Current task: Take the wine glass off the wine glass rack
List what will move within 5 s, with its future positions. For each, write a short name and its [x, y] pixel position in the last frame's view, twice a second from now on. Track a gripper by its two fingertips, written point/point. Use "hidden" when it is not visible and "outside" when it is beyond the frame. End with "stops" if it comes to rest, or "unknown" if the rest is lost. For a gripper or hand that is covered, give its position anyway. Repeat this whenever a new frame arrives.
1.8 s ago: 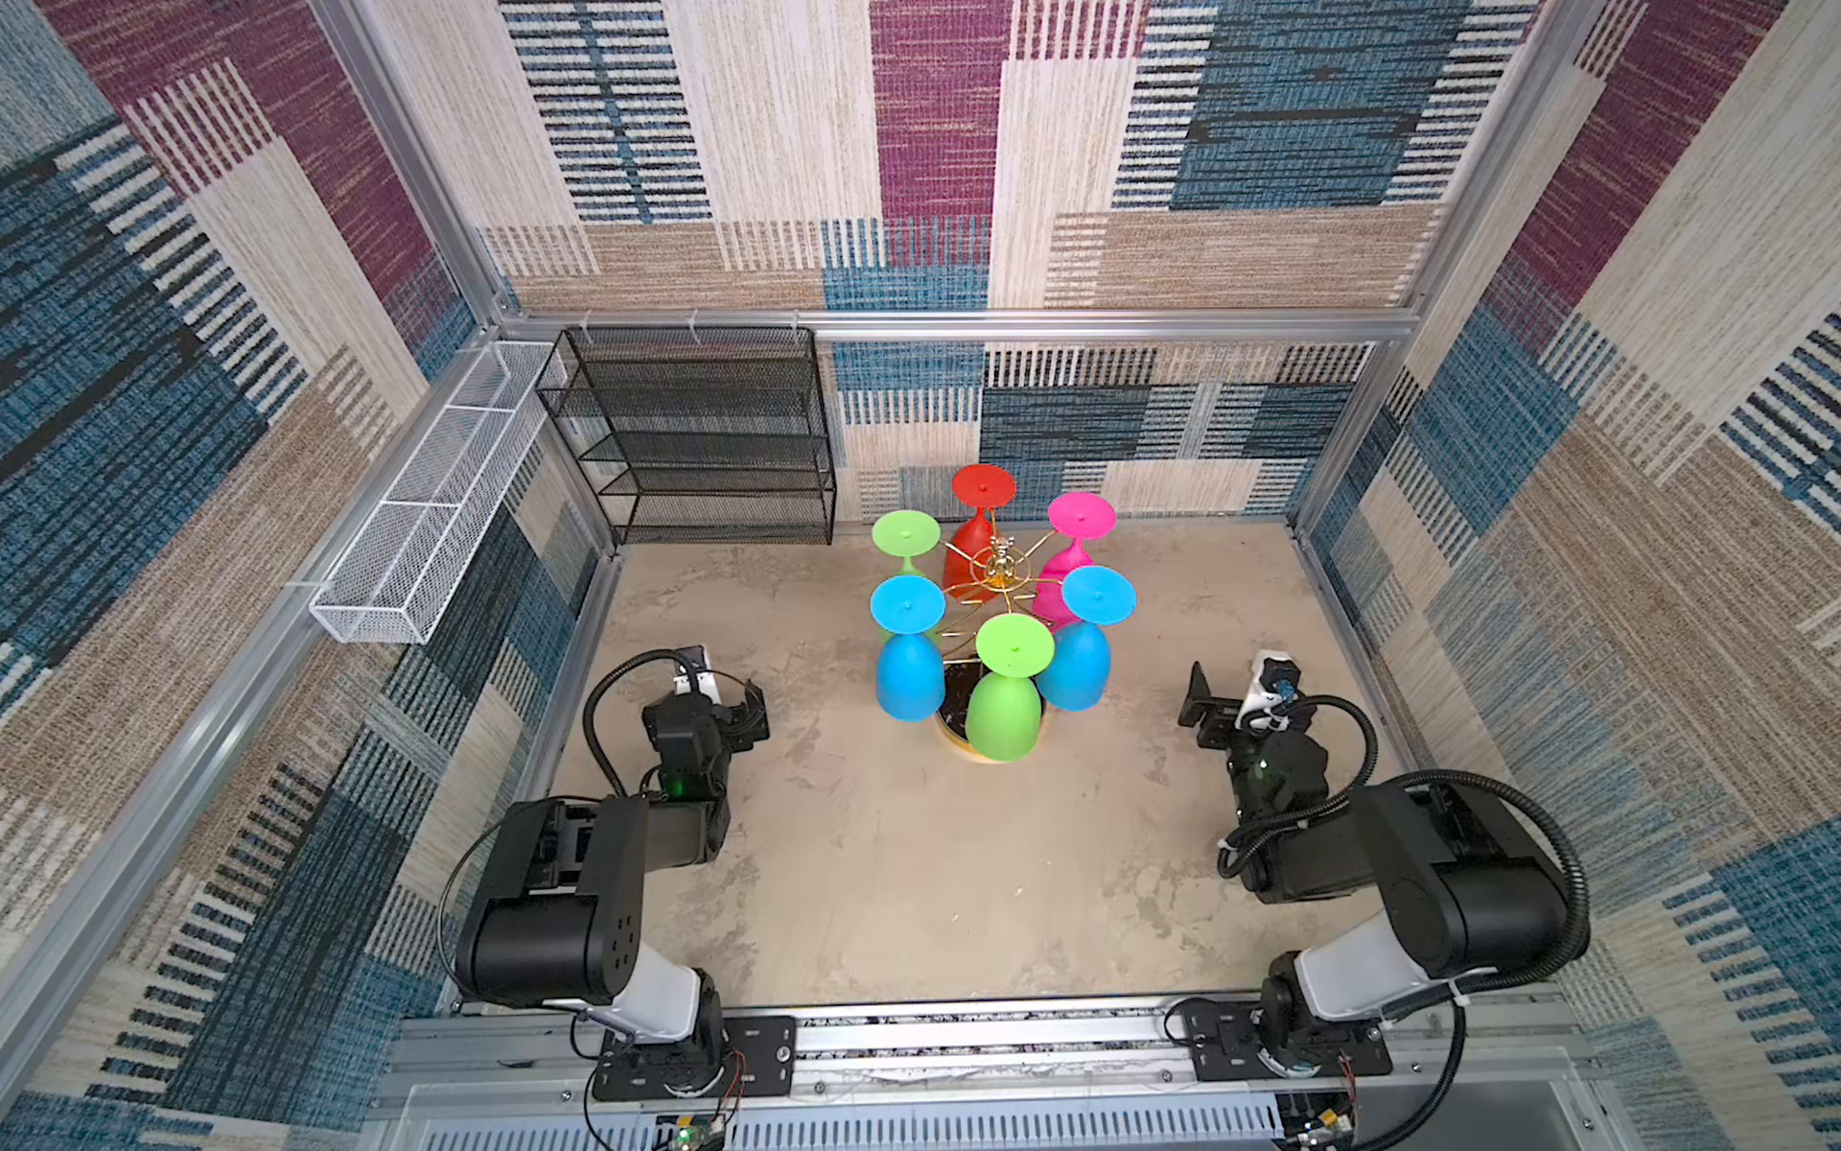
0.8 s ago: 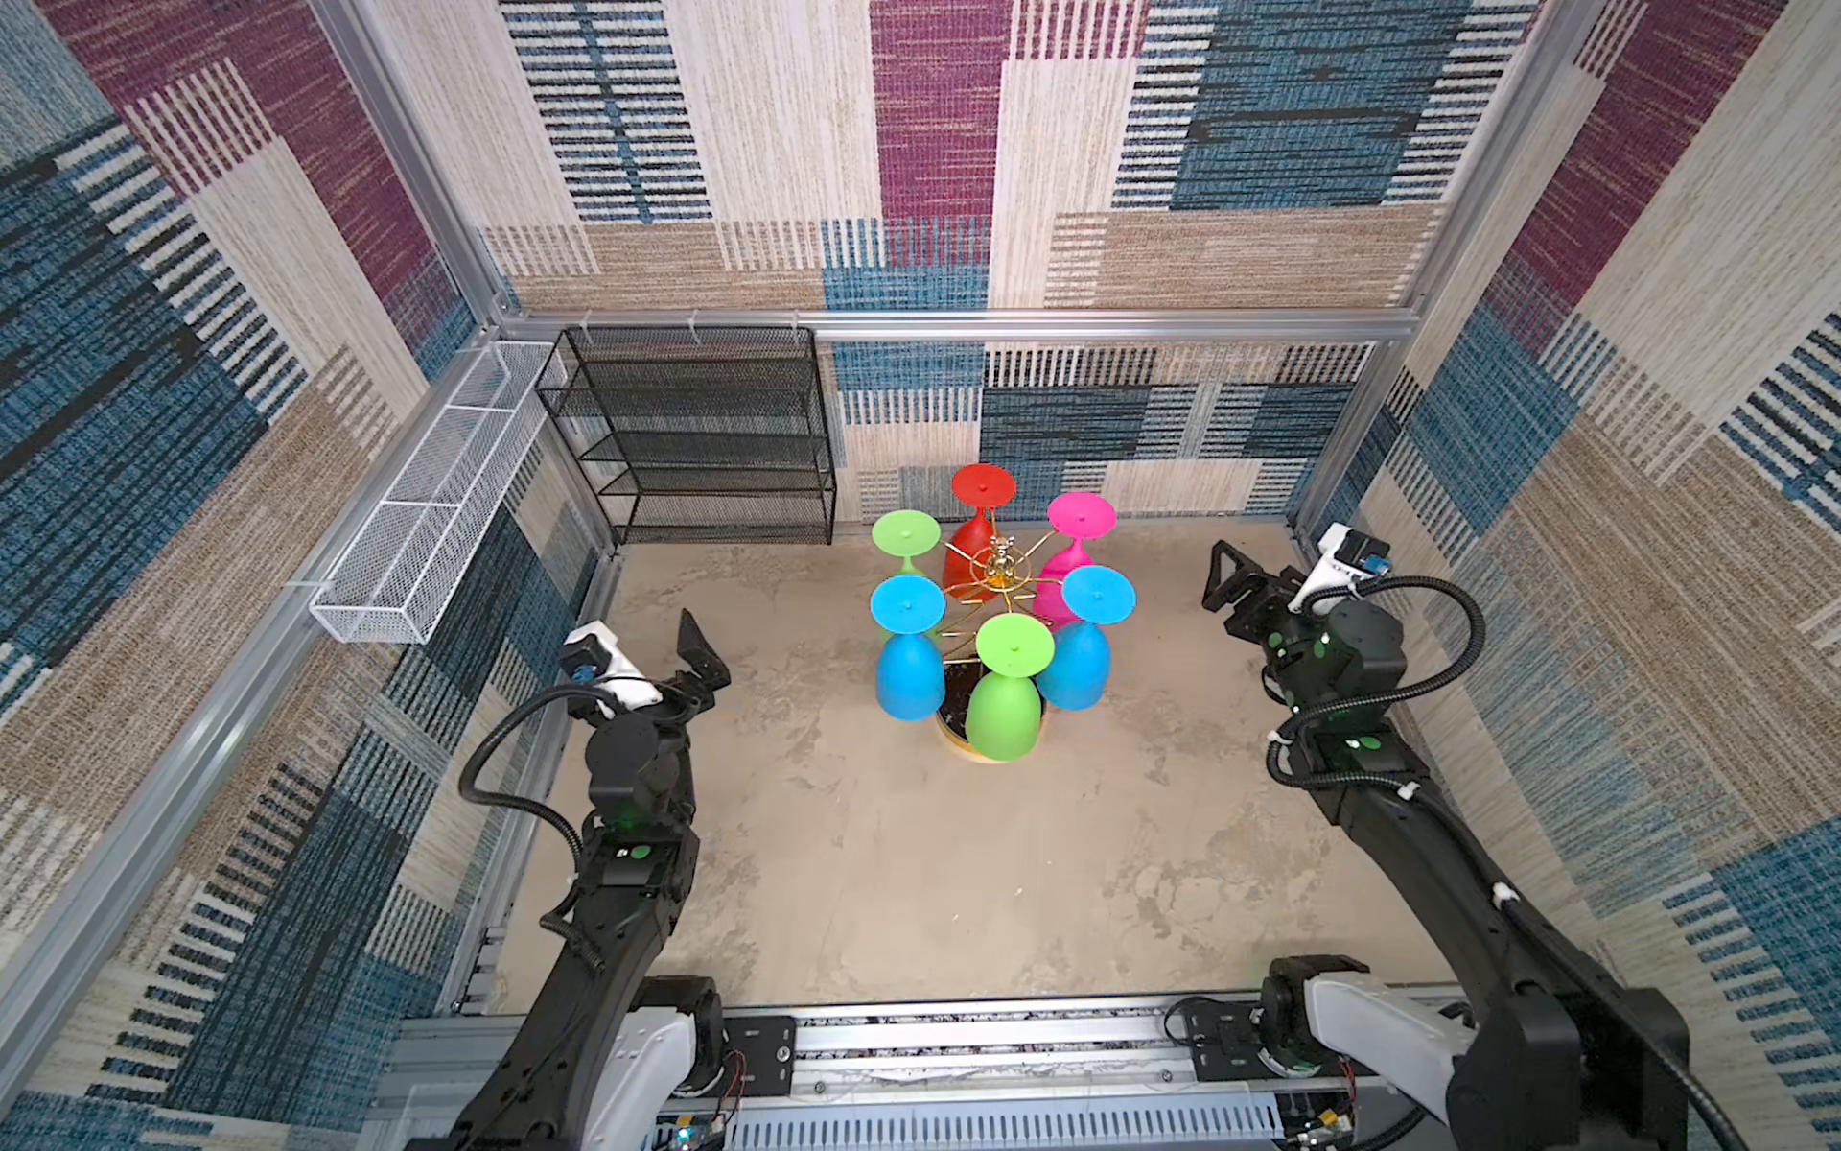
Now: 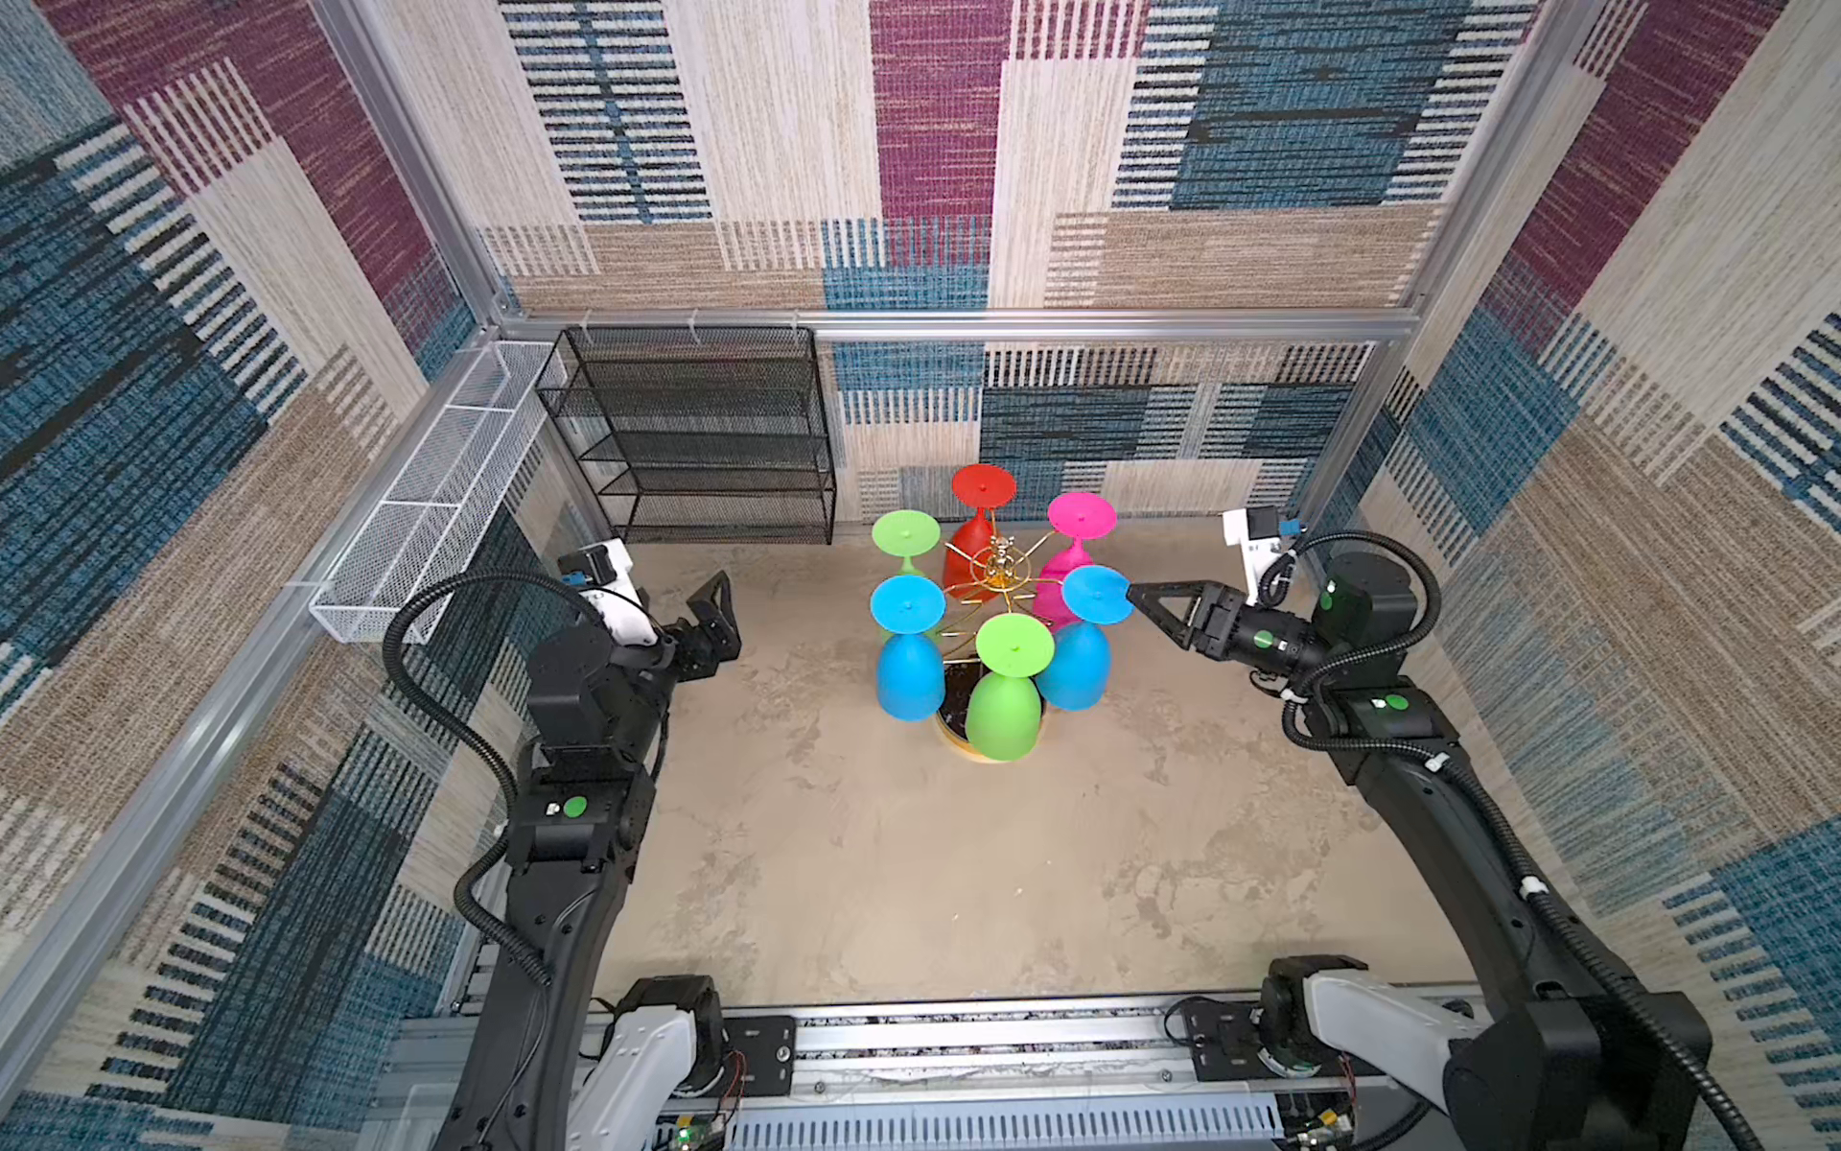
blue wine glass: [1082, 645] [1082, 643] [1082, 636] [1084, 618] [1086, 601] [1085, 606] [1085, 612] [1085, 604] [1076, 592] [1064, 581] [1060, 574]
red wine glass: [978, 538] [978, 538] [978, 538] [973, 537] [963, 535] [958, 535] [958, 535] [953, 535] [943, 535] [932, 535] [926, 535]
pink wine glass: [1070, 567] [1070, 567] [1070, 567] [1062, 559] [1048, 548] [1044, 550] [1044, 550] [1040, 547] [1030, 543] [1018, 538] [1013, 538]
robot's right gripper: [1130, 591]/[1146, 596] [1123, 604]/[1129, 610] [1119, 604]/[1122, 609] [1120, 597]/[1120, 599] [1117, 599]/[1117, 599] [1117, 593]/[1117, 595] [1117, 590]/[1117, 592] [1117, 580]/[1117, 582] [1114, 570]/[1114, 572] [1095, 560]/[1095, 562] [1088, 557]/[1088, 558]

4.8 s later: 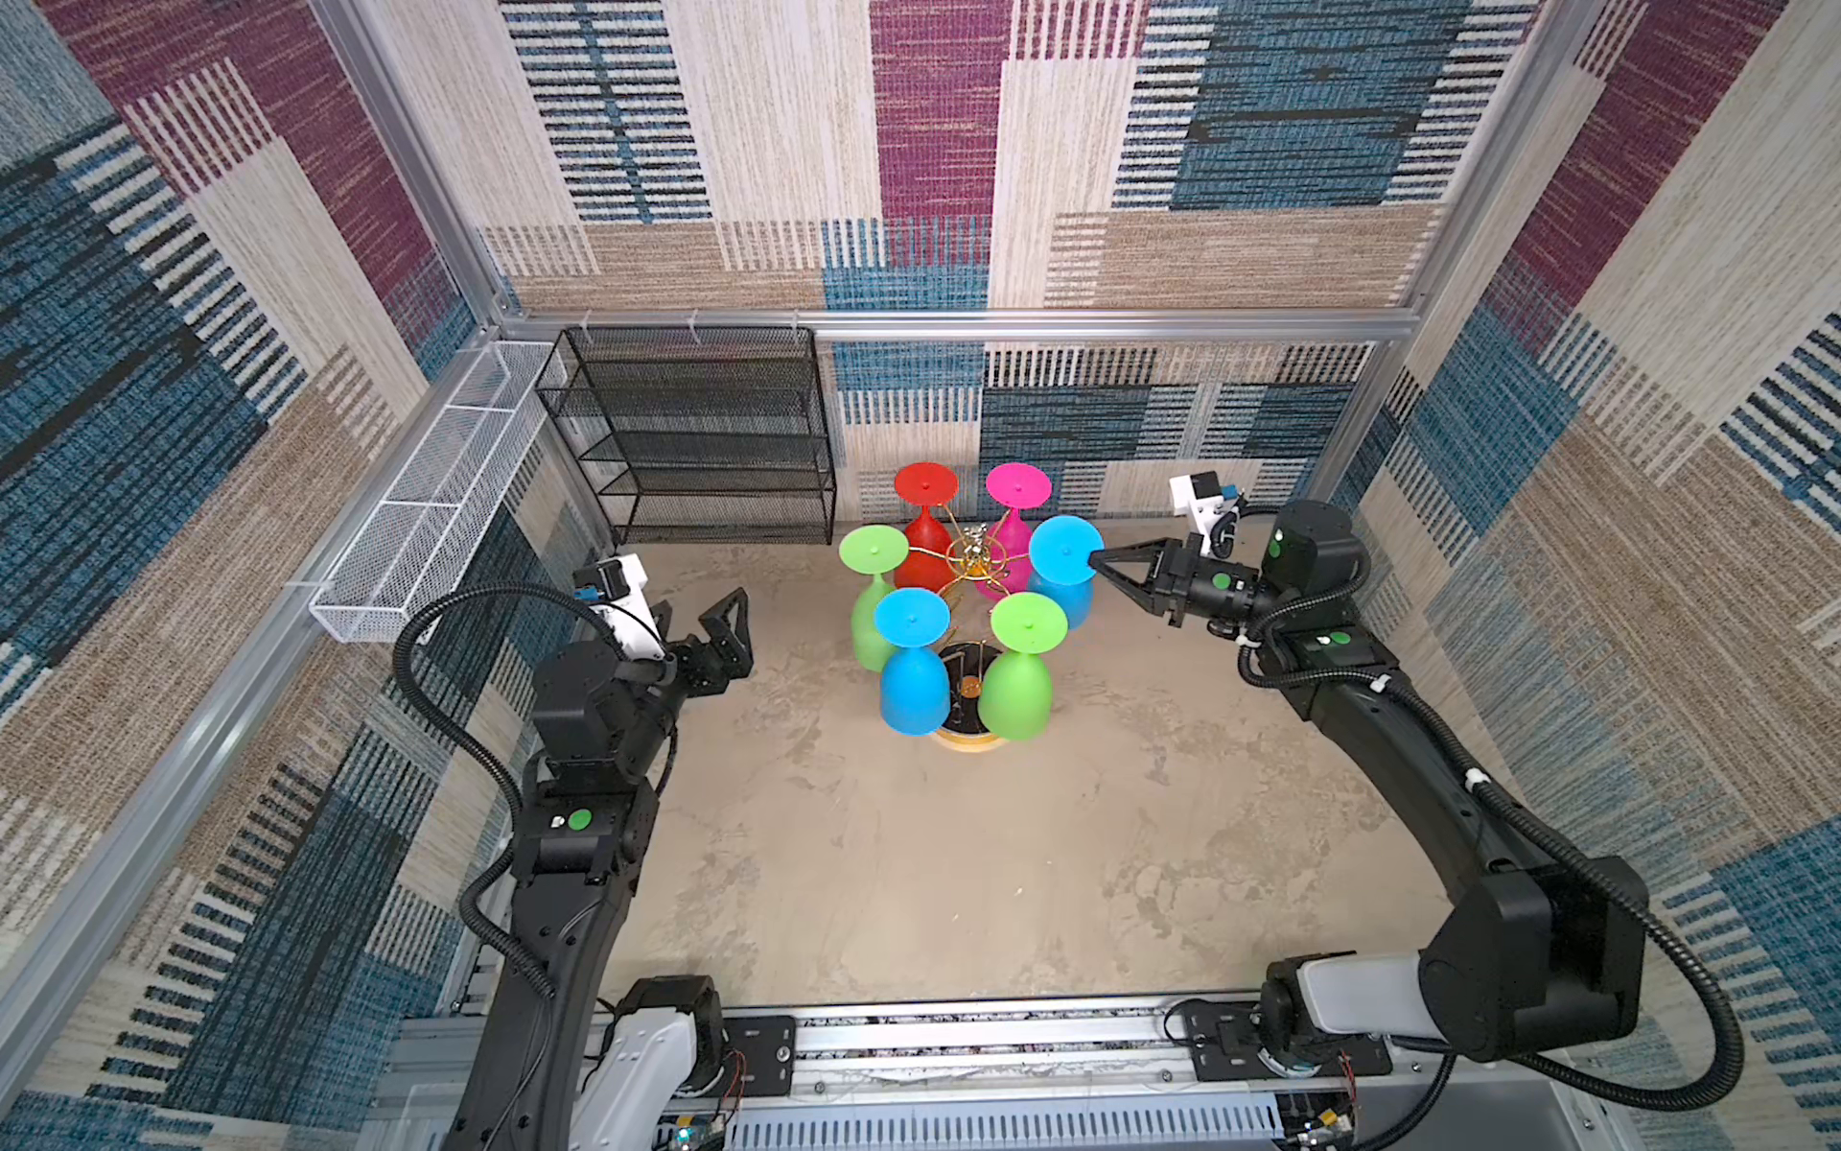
blue wine glass: [1062, 575] [1059, 573] [1053, 578] [1053, 590] [1062, 604] [1084, 618] [1133, 608] [1201, 509] [1163, 439] [1030, 451] [984, 471]
robot's left gripper: [669, 606]/[741, 593] [669, 606]/[741, 593] [669, 607]/[741, 594] [669, 607]/[741, 594] [668, 607]/[741, 594] [668, 607]/[741, 594] [667, 607]/[740, 595] [688, 567]/[754, 567] [869, 517]/[898, 547] [940, 524]/[951, 557] [948, 517]/[956, 542]
robot's right gripper: [1090, 558]/[1090, 560] [1083, 555]/[1084, 557] [1076, 559]/[1077, 561] [1077, 575]/[1077, 576] [1083, 590]/[1084, 592] [1100, 608]/[1101, 609] [1148, 614]/[1150, 616] [1217, 527]/[1219, 528] [1171, 463]/[1173, 462] [1048, 512]/[1050, 510] [1008, 528]/[1009, 525]

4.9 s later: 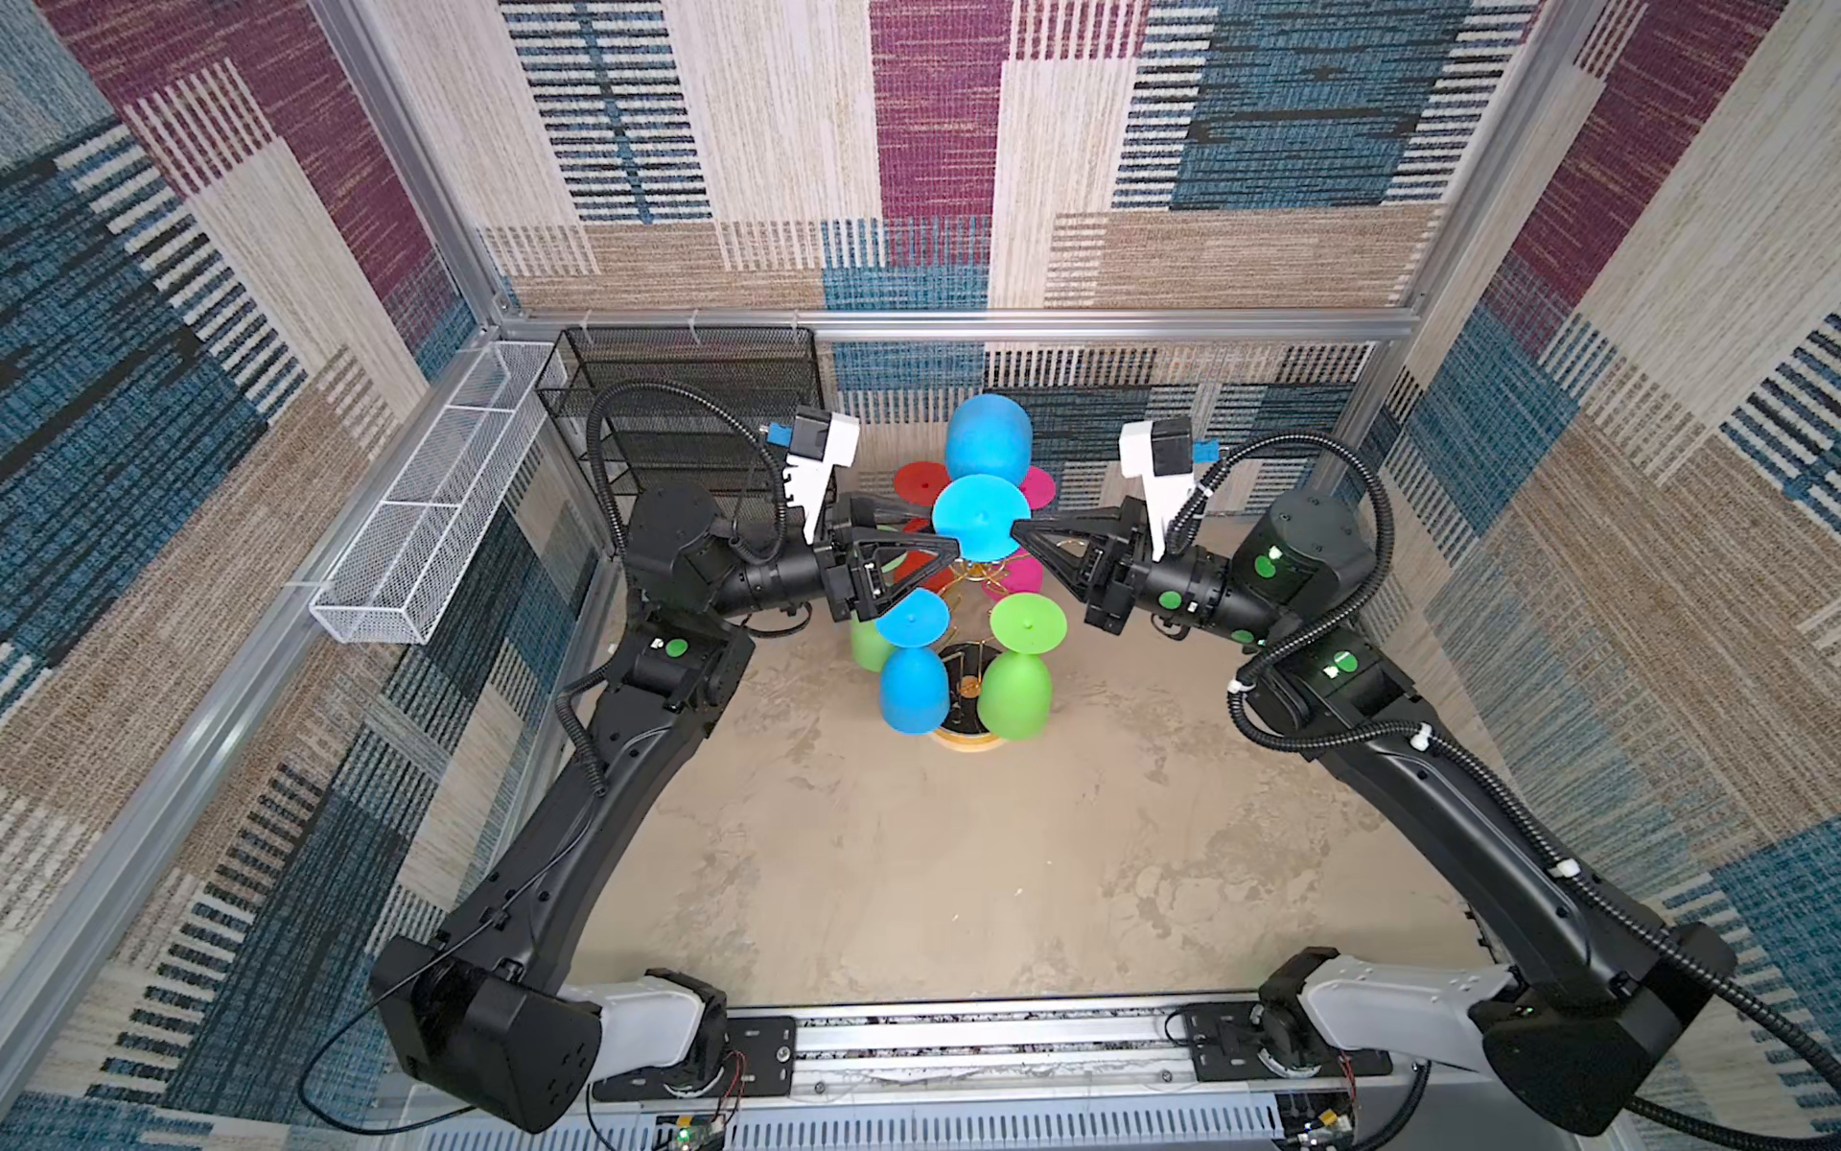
blue wine glass: [987, 469] [974, 478] [961, 477] [946, 460] [940, 460] [935, 462] [935, 467] [935, 473] [935, 474] [957, 472] [982, 468]
robot's left gripper: [946, 518]/[955, 547] [956, 517]/[959, 529] [954, 514]/[954, 515] [938, 460]/[939, 459] [928, 454]/[929, 454] [924, 455]/[925, 455] [923, 460]/[924, 459] [921, 458]/[921, 458] [916, 455]/[916, 454] [910, 455]/[911, 446] [863, 458]/[877, 458]
robot's right gripper: [1013, 526]/[1015, 524] [997, 531]/[999, 528] [992, 527]/[995, 521] [1028, 572]/[1086, 503] [963, 553]/[1022, 476] [915, 516]/[976, 440] [903, 493]/[968, 422] [890, 498]/[954, 426] [892, 497]/[941, 441] [896, 510]/[944, 454] [934, 511]/[984, 460]

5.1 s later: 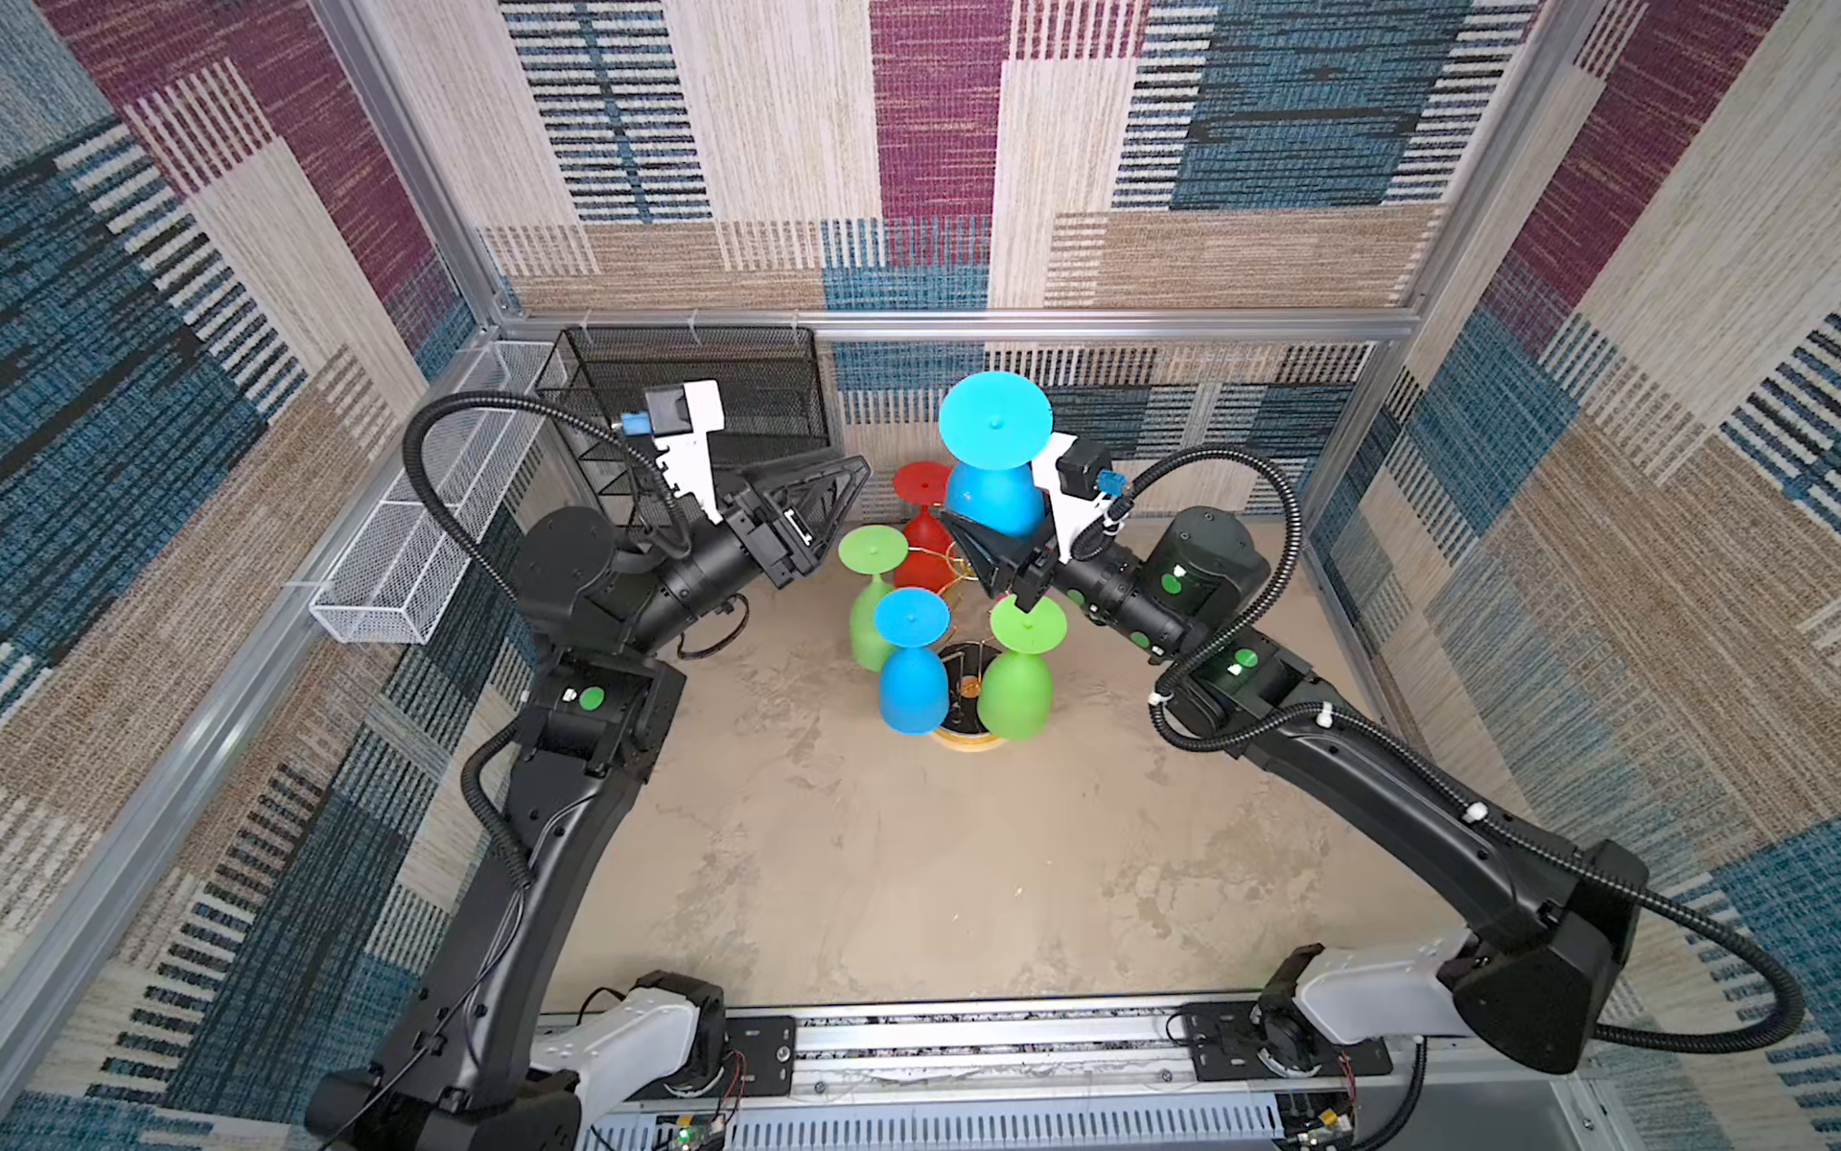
blue wine glass: [995, 466] [987, 486] [968, 506] [938, 527] [932, 536] [933, 536] [934, 514] [918, 490] [912, 498] [918, 504] [952, 487]
robot's left gripper: [838, 455]/[864, 466] [819, 441]/[873, 489] [857, 440]/[900, 498] [879, 455]/[906, 499] [891, 476]/[903, 499] [893, 489]/[895, 492] [854, 456]/[857, 460] [807, 442]/[810, 444] [814, 468]/[816, 469] stops
robot's right gripper: [945, 514]/[995, 463] [962, 539]/[1013, 495] [942, 568]/[990, 525] [918, 587]/[961, 541] [914, 594]/[957, 548] [913, 601]/[955, 554] [931, 590]/[988, 521] [1054, 559]/[1094, 518] [1010, 530]/[1039, 503] [979, 504]/[994, 489] [965, 498]/[967, 496]

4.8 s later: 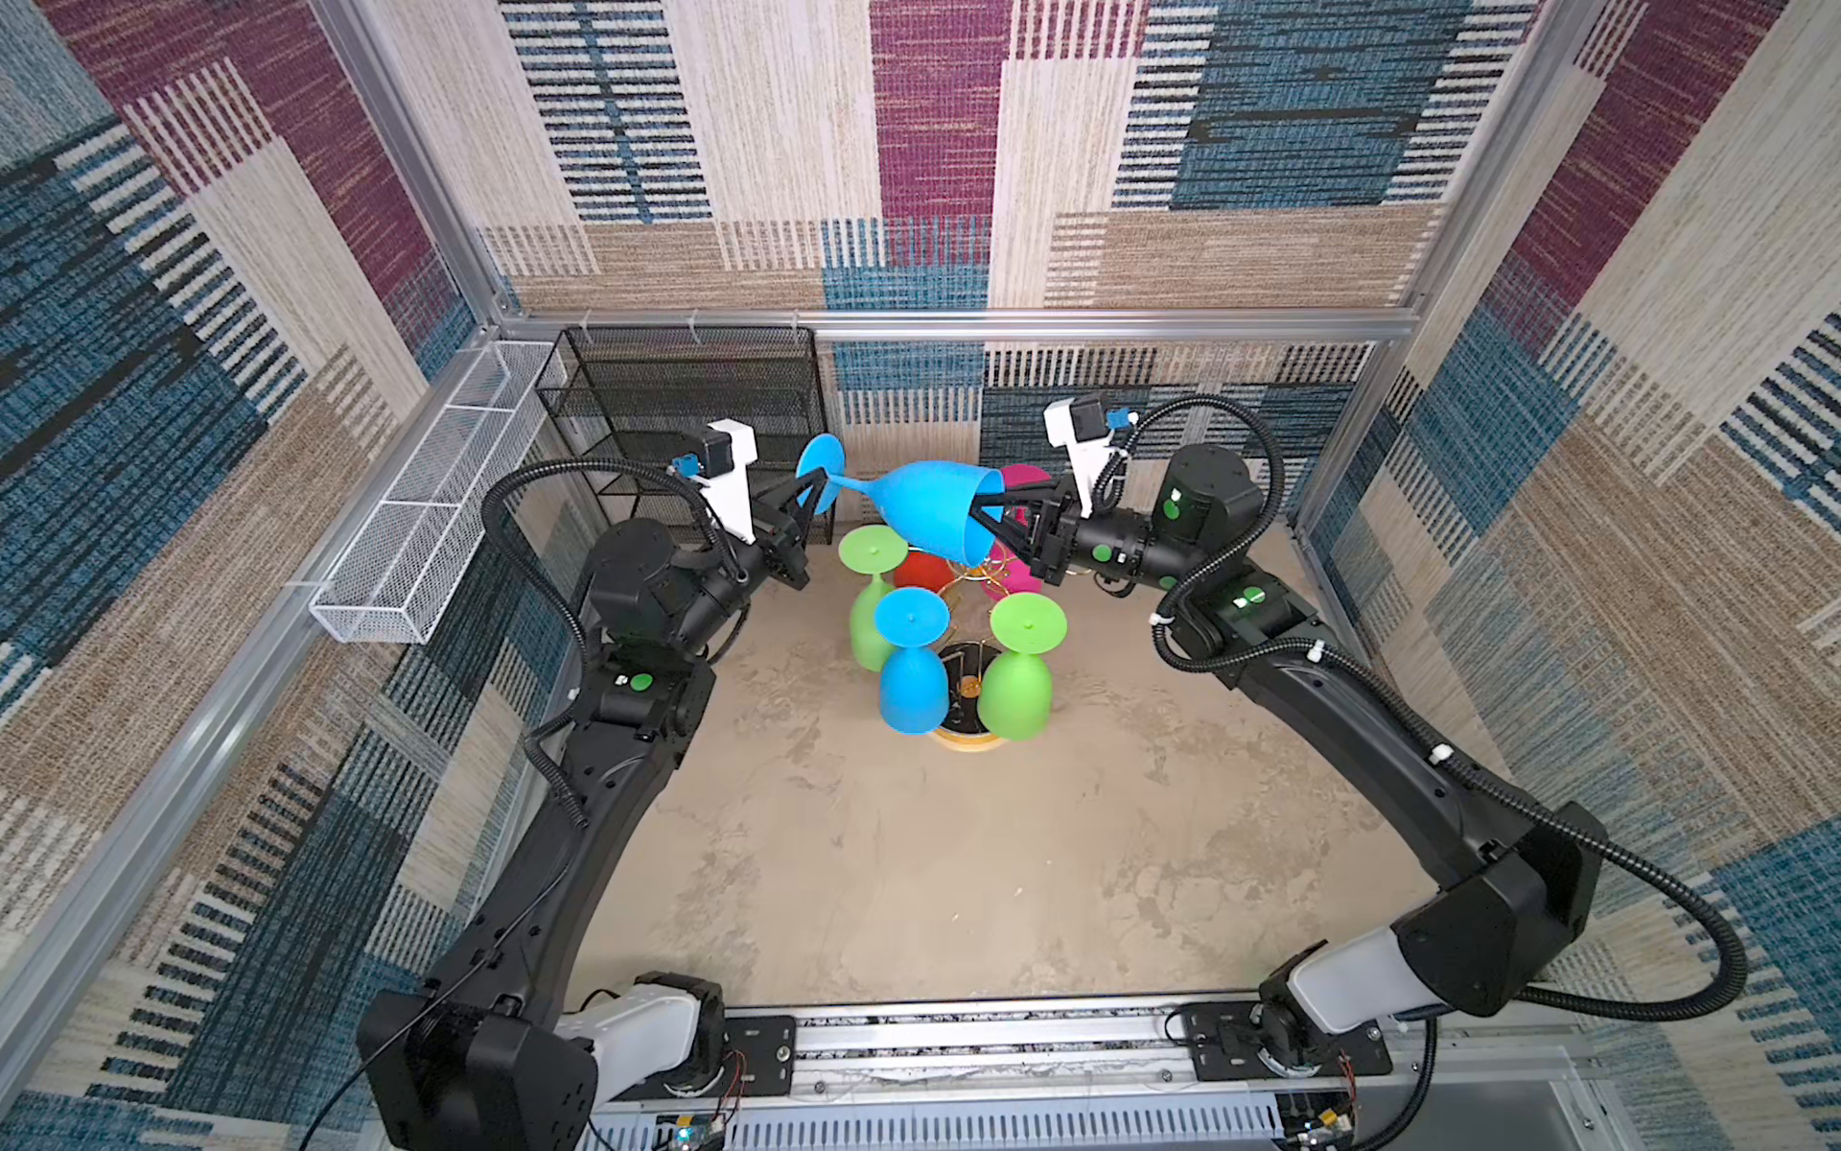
blue wine glass: [918, 504] [1004, 462] [1090, 420] [1171, 472] [1177, 542] [1144, 571] [1122, 588] [1110, 589] [1105, 582] stops
robot's left gripper: [821, 473]/[823, 474] [800, 467]/[829, 478] [759, 465]/[813, 482] [717, 526]/[782, 535] [677, 544]/[750, 545] [656, 554]/[743, 550] stops
robot's right gripper: [967, 504]/[970, 500] [968, 493]/[970, 491] [1064, 425]/[1068, 424] [1248, 480]/[1252, 480] [1209, 541]/[1212, 541] [1178, 569]/[1181, 568] [1156, 578]/[1159, 577] [1143, 580]/[1146, 580] [1133, 563]/[1146, 562] [1119, 523]/[1143, 521] [1151, 525]/[1183, 525]

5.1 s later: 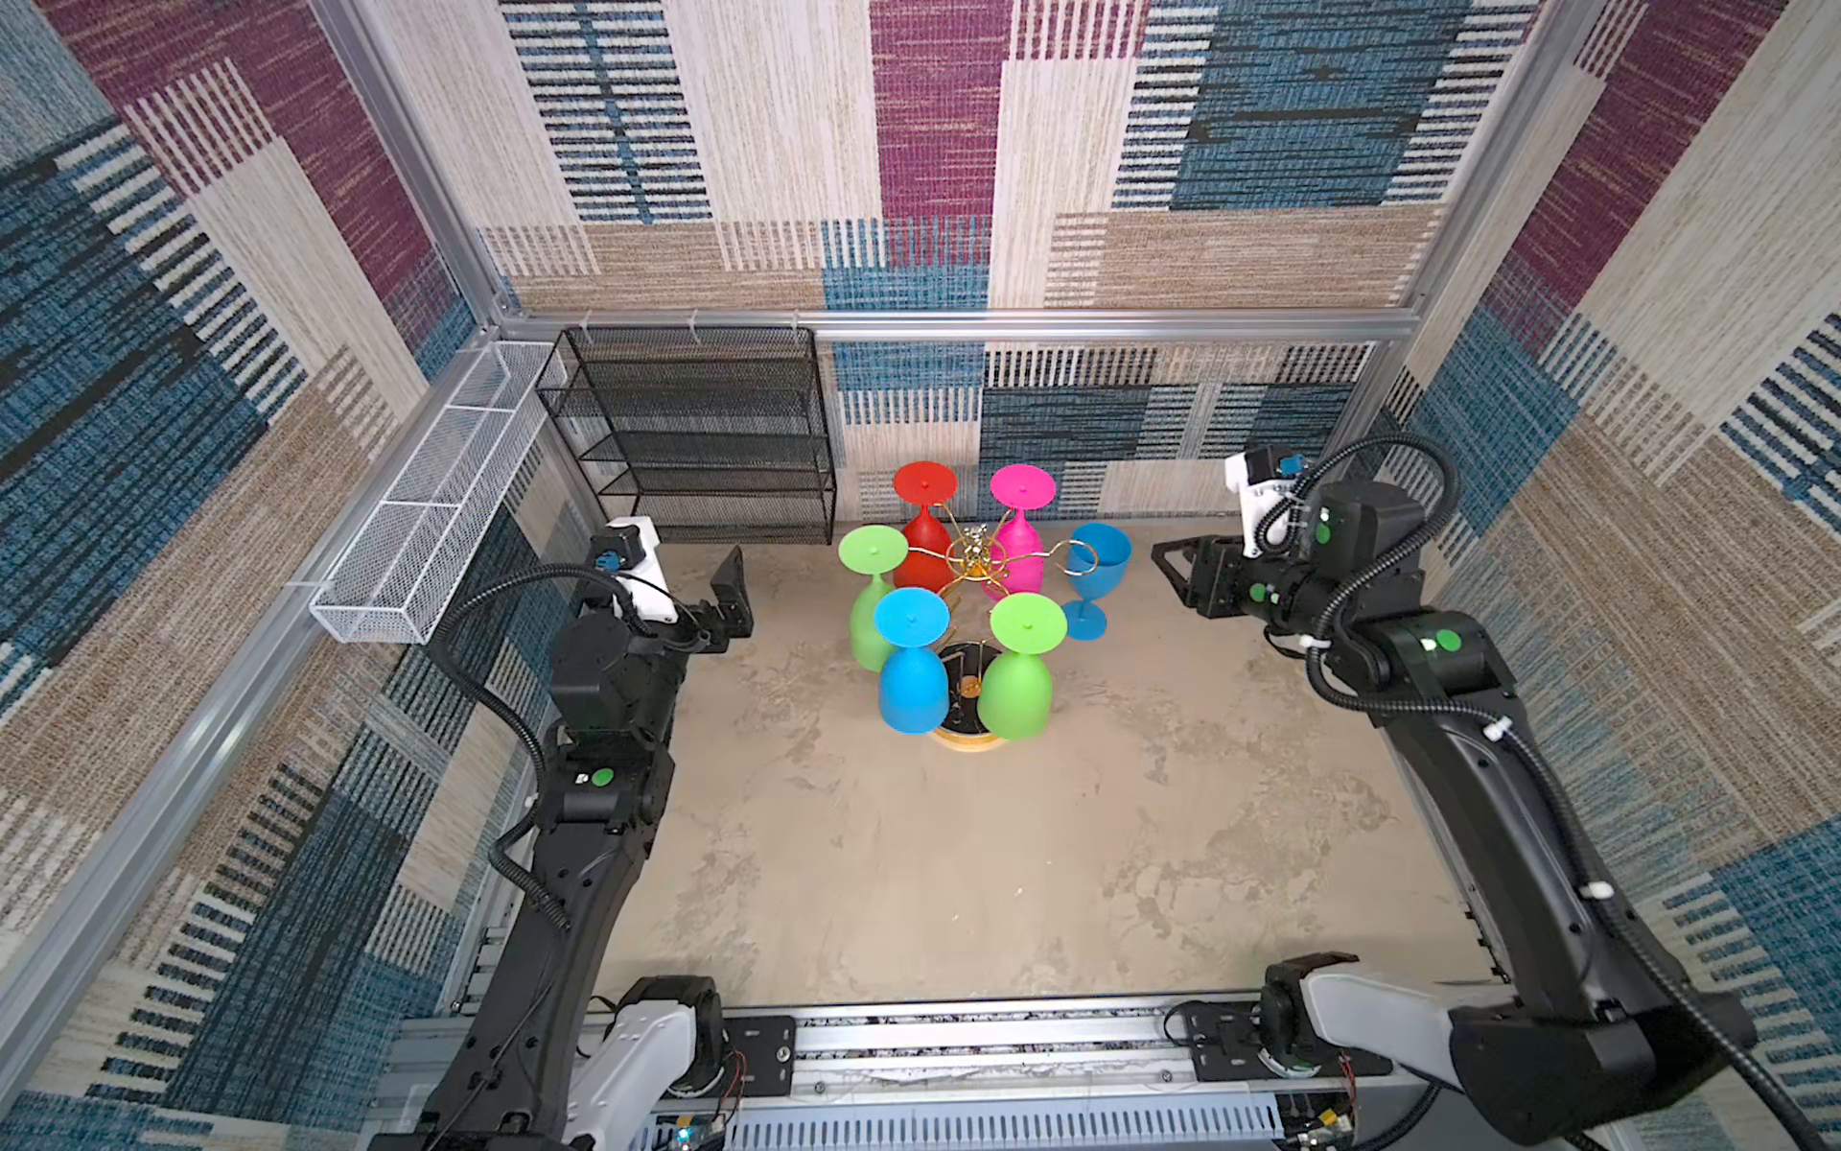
green wine glass: [1018, 673] [1018, 673] [1018, 673] [1018, 673] [1017, 656] [1015, 639] [1021, 636] [1018, 627] [1018, 619] stops
robot's right gripper: [1154, 552]/[1185, 551] [1114, 628]/[1126, 631] [1080, 634]/[1089, 639] [1047, 631]/[1054, 635] [1044, 627]/[1048, 630] [1046, 628]/[1047, 628] [1051, 623]/[1052, 624] [1050, 612]/[1050, 613] [1048, 601]/[1049, 602] [1044, 592]/[1045, 593] [1042, 584]/[1043, 585]

